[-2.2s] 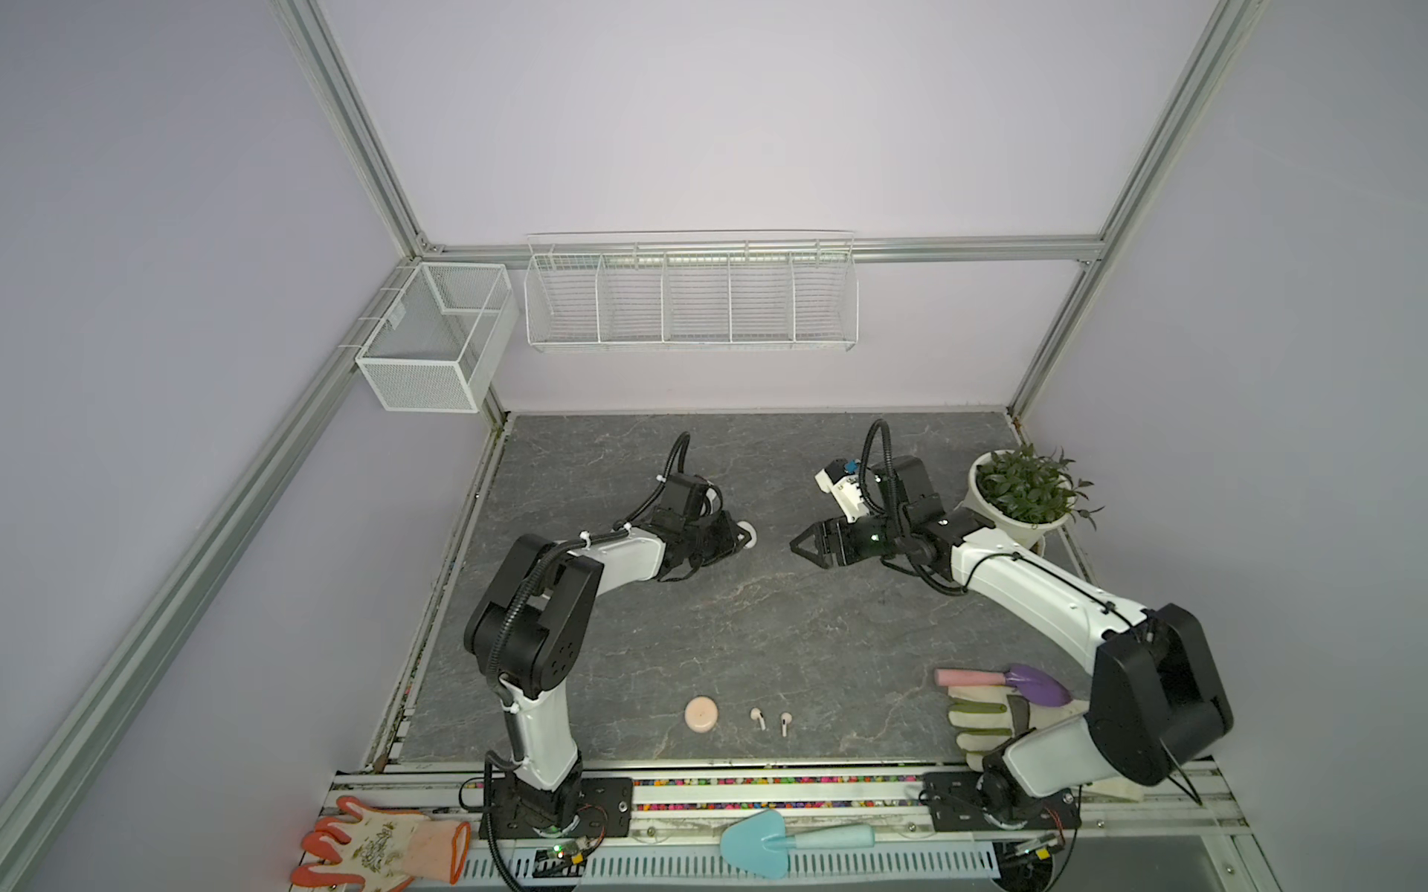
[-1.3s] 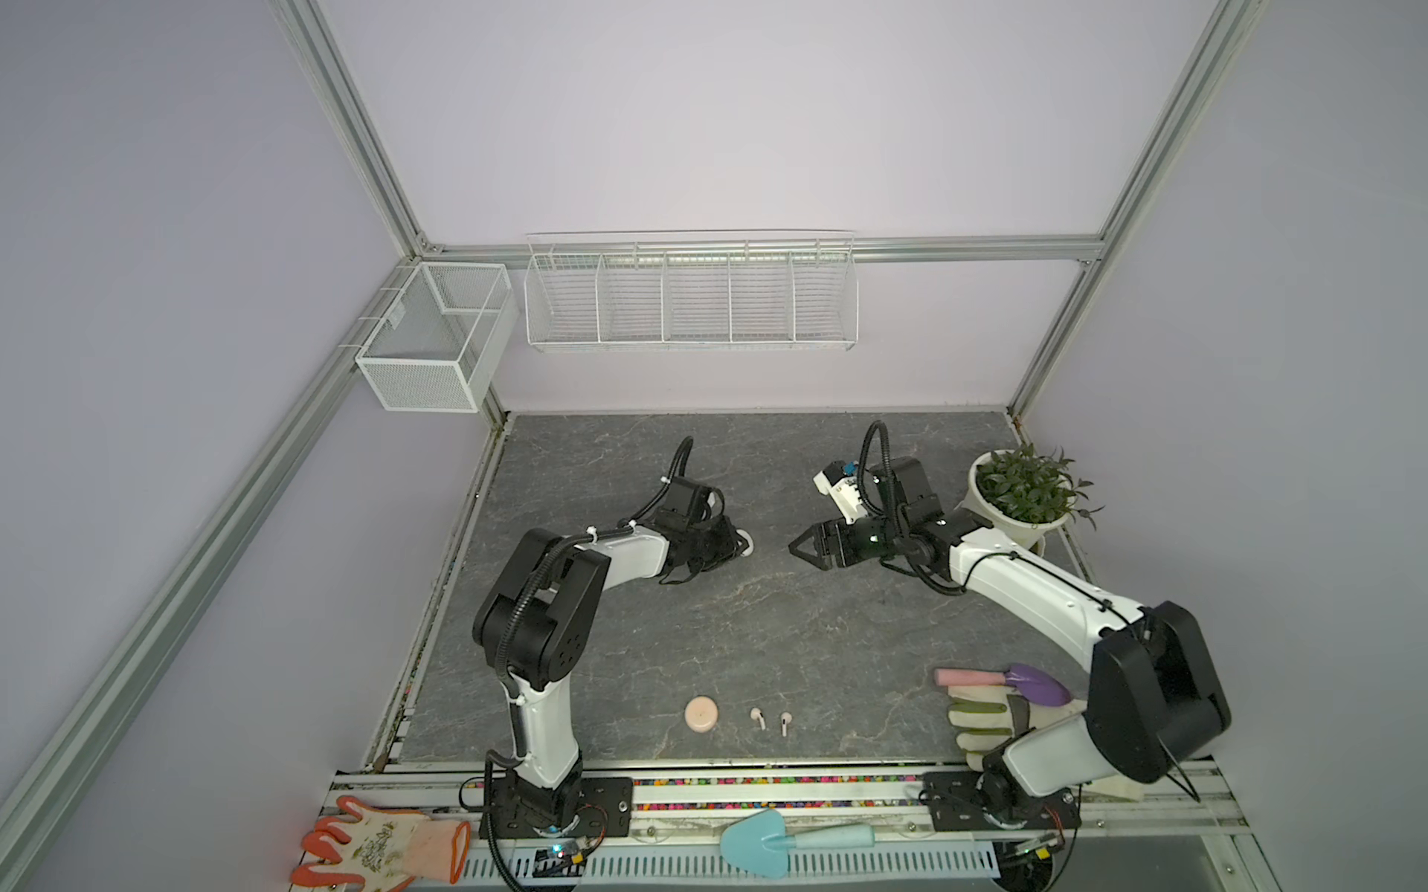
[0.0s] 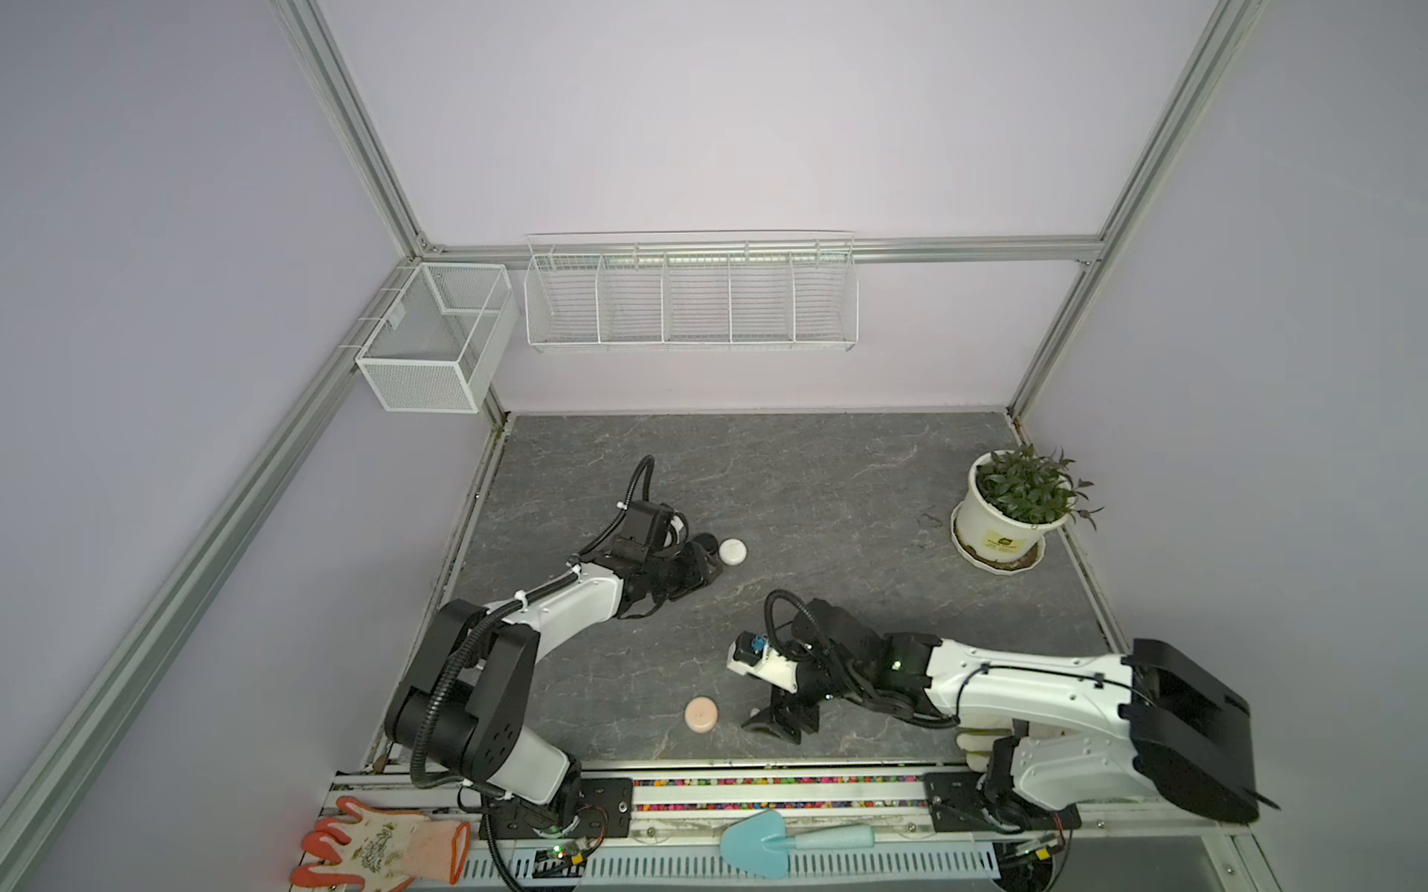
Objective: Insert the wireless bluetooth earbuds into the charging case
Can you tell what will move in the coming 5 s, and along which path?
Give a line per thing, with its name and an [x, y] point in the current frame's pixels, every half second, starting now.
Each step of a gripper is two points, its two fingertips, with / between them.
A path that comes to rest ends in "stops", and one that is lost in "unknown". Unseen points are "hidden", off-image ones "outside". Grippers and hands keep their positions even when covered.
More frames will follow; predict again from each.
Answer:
pink charging case: [701, 714] [701, 714] [701, 714] [699, 712] [720, 655] [742, 601] [748, 592] [750, 585] [752, 578] [747, 562] [747, 560]
left gripper: [707, 546]/[723, 569] [674, 566]/[692, 584] [672, 564]/[689, 582] [670, 563]/[688, 580] [681, 568]/[694, 582] [703, 575]/[711, 589] [726, 579]/[733, 597] [731, 574]/[738, 592] [736, 569]/[743, 586] [739, 562]/[750, 575] [743, 564]/[754, 578]
right gripper: [743, 725]/[759, 709] [705, 734]/[714, 702] [698, 731]/[707, 702] [695, 726]/[704, 701] [715, 667]/[725, 644] [737, 612]/[748, 589] [743, 604]/[754, 581] [744, 602]/[755, 577] [745, 600]/[756, 573] [752, 571]/[756, 549] [750, 569]/[752, 549]

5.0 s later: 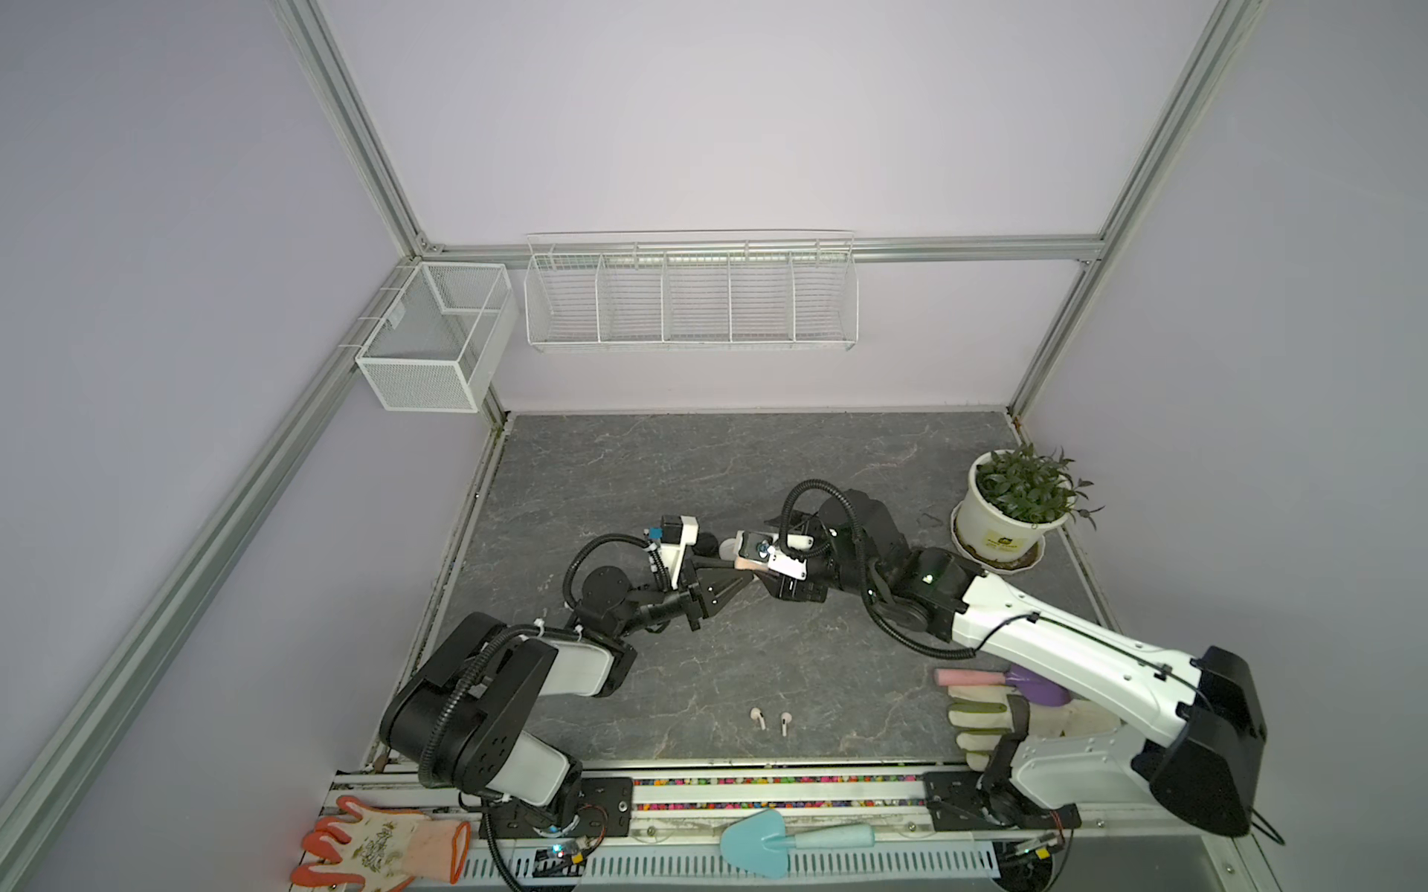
pink charging case: [747, 560] [746, 560] [747, 560] [749, 560] [737, 553] [713, 537] [704, 531] [698, 532] stops
left gripper: [743, 564]/[754, 578] [743, 564]/[754, 578] [742, 564]/[754, 578] [741, 564]/[754, 578] [726, 557]/[744, 569] [703, 546]/[721, 554] [693, 542]/[710, 549] [687, 543]/[704, 549] stops
right gripper: [750, 569]/[752, 549] [748, 567]/[748, 549] [750, 563]/[750, 547] [755, 558]/[755, 545] [781, 624]/[792, 610] [757, 695]/[772, 689] [739, 716]/[757, 711] stops

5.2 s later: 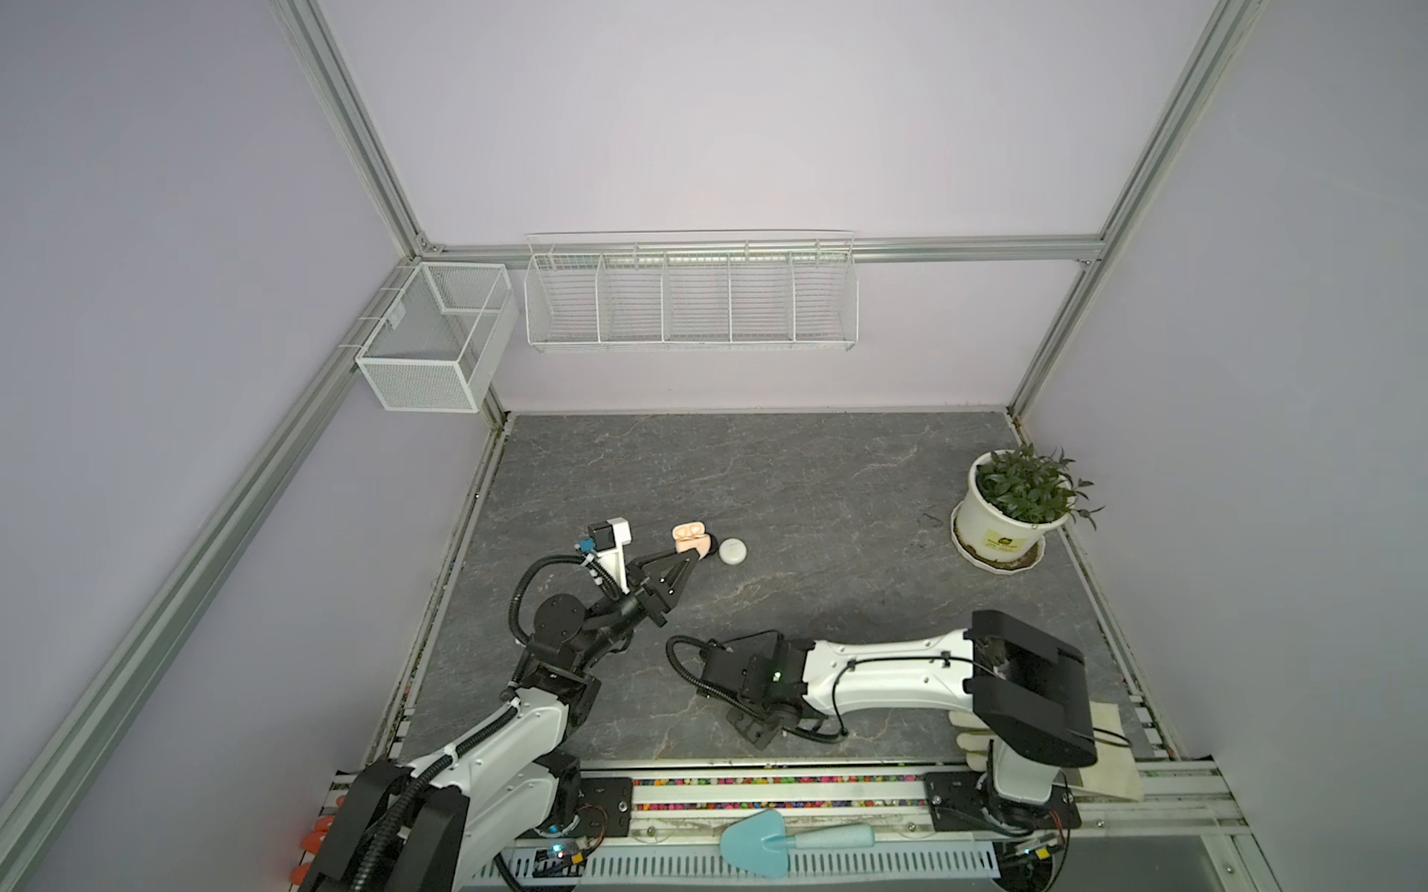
pink charging case: [692, 537] [692, 537] [694, 535] [717, 533] [730, 528] stops
left gripper: [681, 549]/[698, 555] [681, 548]/[699, 555] [683, 546]/[703, 553] [704, 543]/[724, 550] [718, 538]/[738, 546] stops
right gripper: [747, 723]/[754, 718] [744, 696]/[751, 691] [752, 618]/[759, 613] [751, 564]/[756, 558] [743, 543]/[747, 537] [733, 538]/[737, 531] [723, 535]/[727, 529] [723, 535]/[727, 529] [733, 527]/[738, 520] stops

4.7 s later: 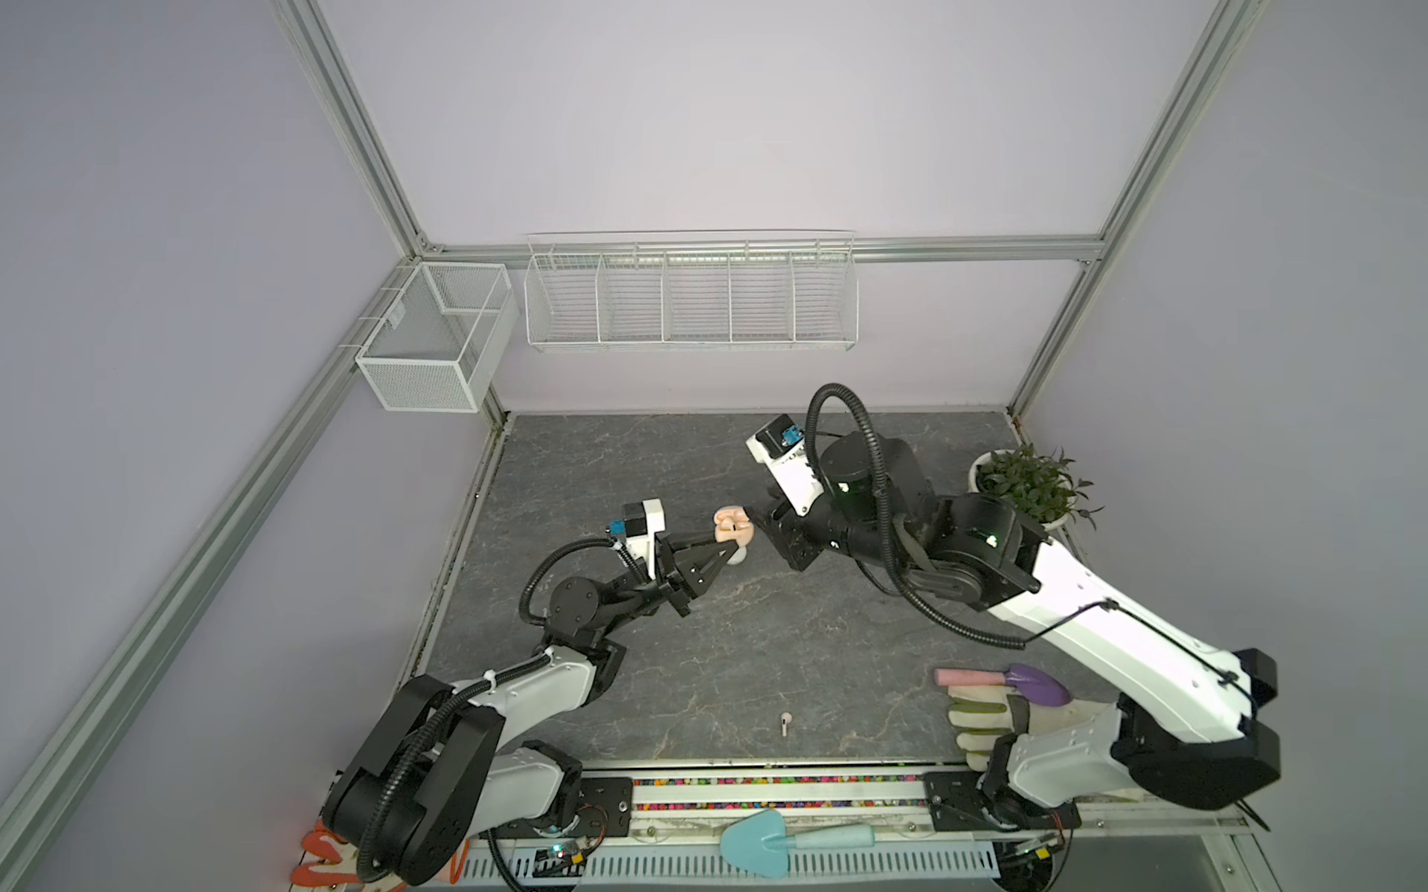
pink charging case: [732, 524] [730, 526] [727, 529] [726, 533] [722, 537] [707, 543] stops
pink earbud: [727, 526] [725, 531] hidden hidden [715, 539] [700, 545] stops
left gripper: [718, 537]/[739, 544] [716, 537]/[736, 549] [714, 540]/[734, 551] [713, 542]/[733, 552] [708, 546]/[729, 554] [693, 554]/[716, 560] stops
right gripper: [747, 515]/[752, 508] [727, 535]/[732, 529] [714, 535]/[718, 529] [752, 549]/[758, 542] [786, 603]/[796, 595] [770, 690]/[785, 684] [768, 708]/[785, 703] stops

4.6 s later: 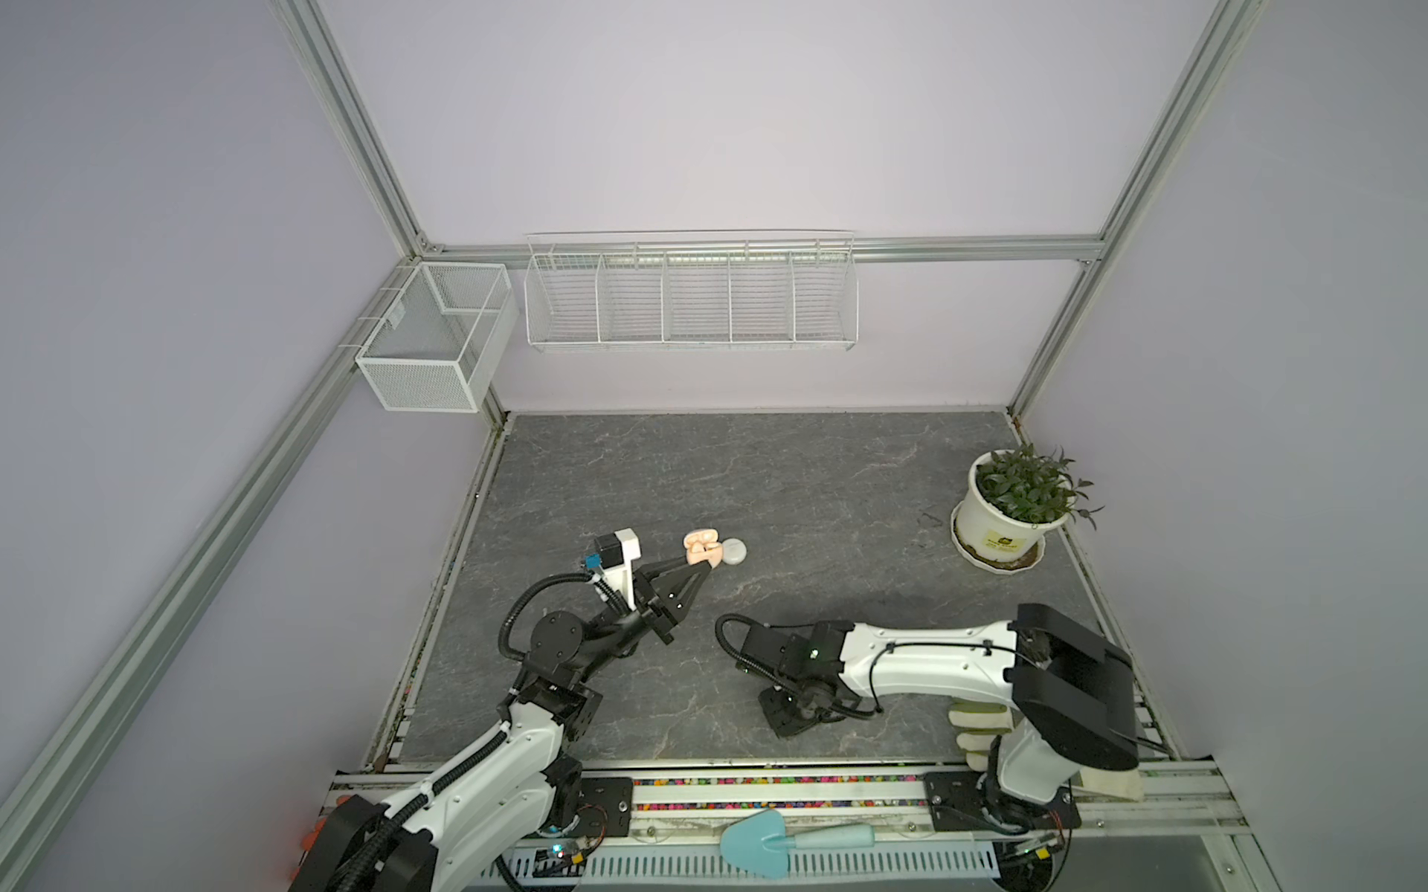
pink charging case: [703, 546] [703, 546] [705, 548] [707, 542] [708, 535] [711, 528] [730, 515] [736, 517] [726, 515] [711, 508] [710, 508]
pink earbud: [696, 549] [696, 549] [698, 551] [700, 545] [701, 537] [704, 530] [723, 517] [730, 519] [719, 517] [705, 511] [703, 511]
pink earbud: hidden hidden hidden hidden hidden hidden [790, 602] [757, 590] [740, 585] [739, 586] hidden
left gripper: [689, 557]/[712, 564] [689, 557]/[712, 564] [691, 557]/[714, 566] [694, 553]/[715, 561] [696, 547]/[717, 555] [700, 541]/[720, 548] [717, 527]/[737, 533] [723, 528]/[743, 534] [713, 527]/[733, 533] [700, 522]/[720, 526] [698, 522]/[718, 526]
right gripper: [772, 716]/[785, 711] [774, 716]/[783, 711] [774, 716]/[781, 711] [779, 686]/[786, 682] [785, 652]/[791, 647] [791, 617]/[797, 612] [802, 571]/[808, 566] [814, 564]/[824, 558] [776, 571]/[788, 565] [720, 575]/[734, 571] [717, 587]/[730, 584]

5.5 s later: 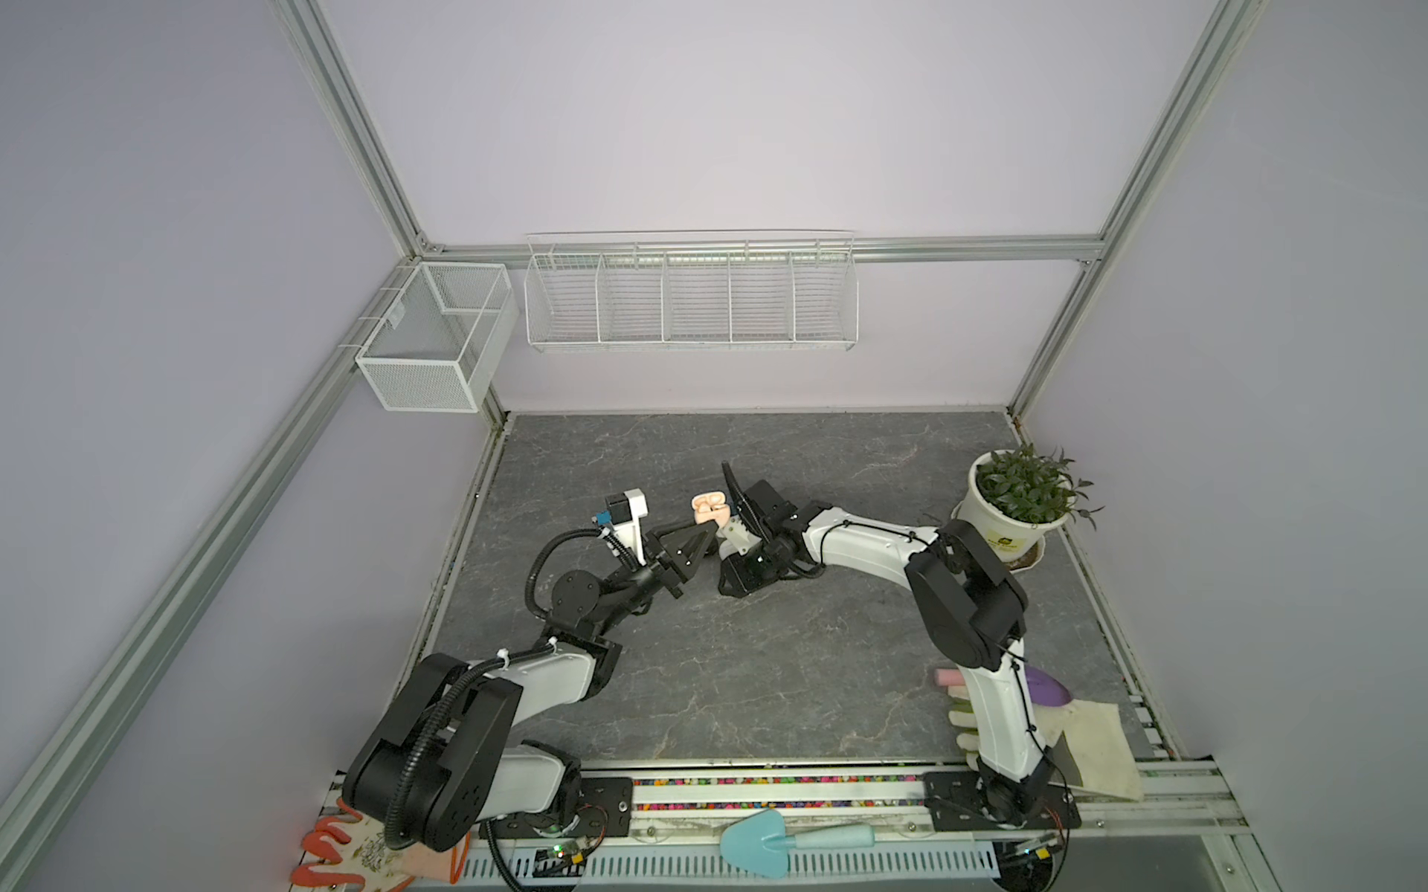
pink charging case: [710, 508] [710, 508] [710, 508] [710, 508] [710, 508] [710, 508] [710, 508] [710, 500] [711, 489] [721, 480] [727, 482]
pink earbud: [703, 511] [703, 511] [703, 511] [703, 511] [703, 511] [703, 511] [703, 511] [703, 502] [705, 492] [714, 483] [721, 484]
left gripper: [698, 522]/[718, 526] [698, 522]/[718, 526] [698, 522]/[718, 526] [698, 522]/[718, 526] [698, 522]/[718, 526] [698, 522]/[718, 526] [698, 522]/[718, 526] [698, 513]/[718, 518] [700, 503]/[720, 507] [707, 494]/[727, 498] [714, 495]/[734, 500]
right gripper: [721, 591]/[732, 586] [739, 609]/[750, 602] [738, 603]/[749, 596] [736, 597]/[748, 590] [735, 595]/[745, 590] [734, 595]/[741, 591] [734, 593]/[741, 589] [753, 570]/[758, 564] [769, 539]/[773, 532] [772, 487]/[773, 480] [768, 462]/[768, 455]

